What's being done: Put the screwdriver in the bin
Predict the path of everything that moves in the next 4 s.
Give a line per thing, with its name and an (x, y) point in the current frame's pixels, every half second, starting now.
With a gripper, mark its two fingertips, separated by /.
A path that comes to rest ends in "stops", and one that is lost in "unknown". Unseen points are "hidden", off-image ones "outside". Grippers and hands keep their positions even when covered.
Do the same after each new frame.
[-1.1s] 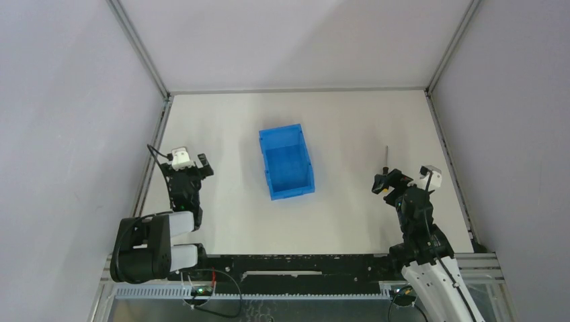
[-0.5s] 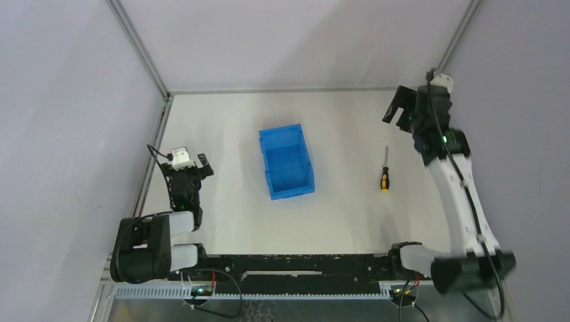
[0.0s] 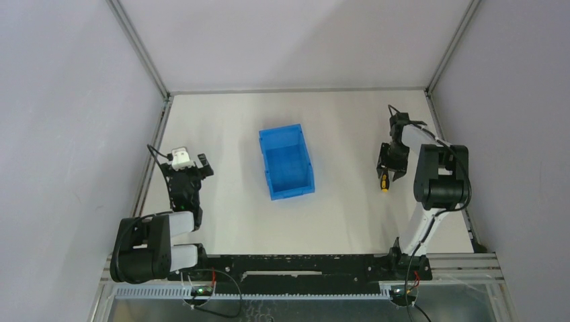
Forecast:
black and yellow screwdriver: (386, 169) (390, 157) (371, 130) (295, 144) (291, 162) (289, 169) stops
right gripper: (379, 177)/(394, 180) (385, 167)/(392, 168) (368, 139)/(376, 139) (296, 151)/(303, 148) (291, 169)/(298, 165) (287, 174)/(296, 169) (284, 164)/(298, 158) (301, 163)/(315, 157) (338, 179)/(353, 179)

